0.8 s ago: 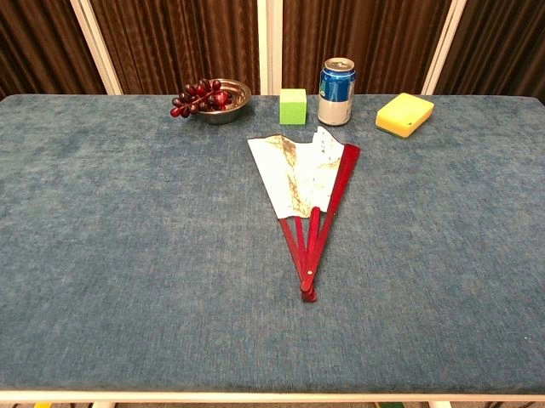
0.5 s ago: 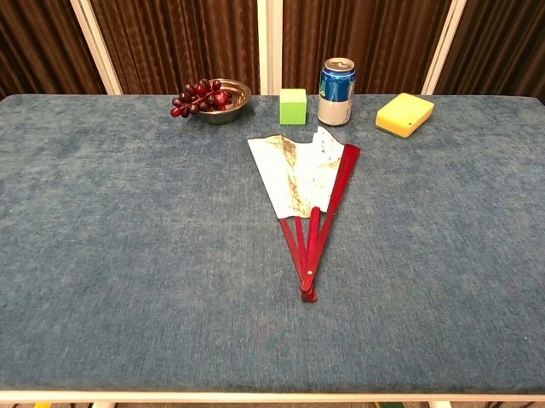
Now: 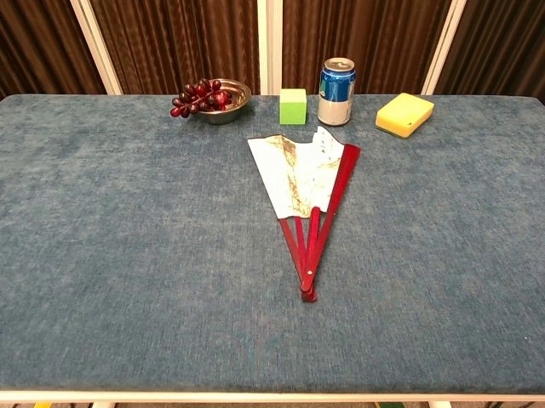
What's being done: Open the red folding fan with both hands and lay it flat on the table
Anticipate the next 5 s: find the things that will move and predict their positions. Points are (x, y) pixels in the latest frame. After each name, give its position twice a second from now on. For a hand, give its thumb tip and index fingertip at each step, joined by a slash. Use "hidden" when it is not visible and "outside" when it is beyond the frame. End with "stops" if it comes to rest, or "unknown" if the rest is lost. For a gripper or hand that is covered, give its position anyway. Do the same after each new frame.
red folding fan: (304, 190) (304, 190) (304, 190) (299, 188) (285, 172) (267, 117) (230, 45) (196, 16) (187, 17) (199, 26) (230, 39)
left robot hand: outside outside outside outside outside outside (144, 78)/(138, 49) (173, 73)/(150, 36) (186, 60)/(149, 24) (172, 56)/(136, 30) (137, 70)/(108, 53)
right robot hand: outside outside (357, 213)/(333, 178) (330, 212)/(313, 189) (310, 182)/(299, 172) (290, 109)/(278, 99) (256, 31)/(245, 24) outside outside (189, 3)/(183, 0) outside

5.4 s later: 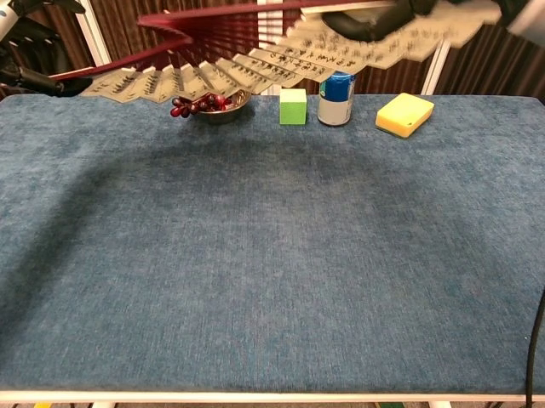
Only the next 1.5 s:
red folding fan: (266, 50) (243, 106) (263, 158) (272, 176)
left robot hand: (91, 82)/(65, 68) (106, 127)/(92, 104) (120, 156)/(133, 80) (112, 174)/(141, 78)
right robot hand: (324, 17)/(314, 0) (355, 99)/(345, 88) (387, 183)/(350, 124) (439, 209)/(383, 117)

